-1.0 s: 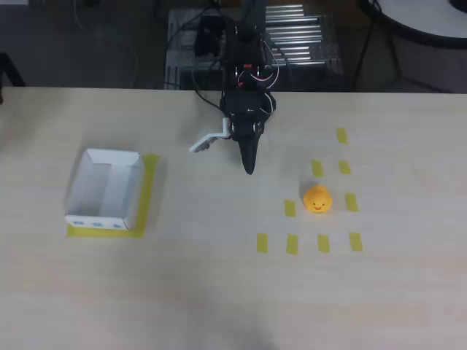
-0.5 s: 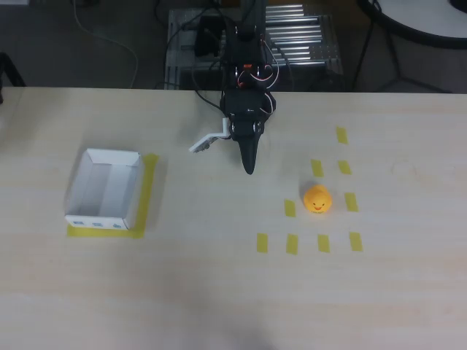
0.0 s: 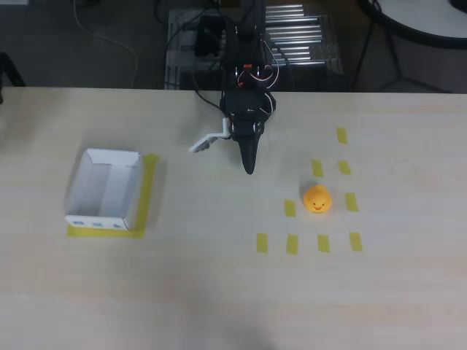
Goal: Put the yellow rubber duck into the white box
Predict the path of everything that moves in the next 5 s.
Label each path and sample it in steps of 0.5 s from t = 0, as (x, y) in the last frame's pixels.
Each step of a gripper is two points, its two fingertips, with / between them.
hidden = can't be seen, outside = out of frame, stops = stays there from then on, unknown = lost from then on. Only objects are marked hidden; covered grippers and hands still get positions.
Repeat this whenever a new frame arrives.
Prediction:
yellow rubber duck: (317, 199) (317, 199) (317, 199) (317, 199) (317, 199) (317, 199) (317, 199) (320, 199) (187, 158) (88, 135) (93, 155)
gripper: (251, 175)/(251, 175) (251, 175)/(251, 175) (251, 176)/(251, 176) (250, 158)/(250, 158) (286, 161)/(322, 181) (306, 188)/(337, 207) (310, 192)/(335, 206) (314, 194)/(321, 198) (220, 155)/(221, 157) (75, 132)/(69, 133) (98, 157)/(93, 160)

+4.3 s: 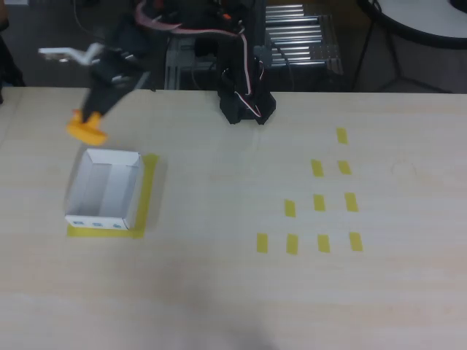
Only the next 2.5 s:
yellow rubber duck: (86, 127) (91, 147) (96, 167) (101, 187) stops
gripper: (93, 125)/(87, 125) (87, 145)/(82, 148) (108, 169)/(104, 172) (110, 171)/(98, 185) (184, 112)/(184, 112) (247, 163)/(247, 163)

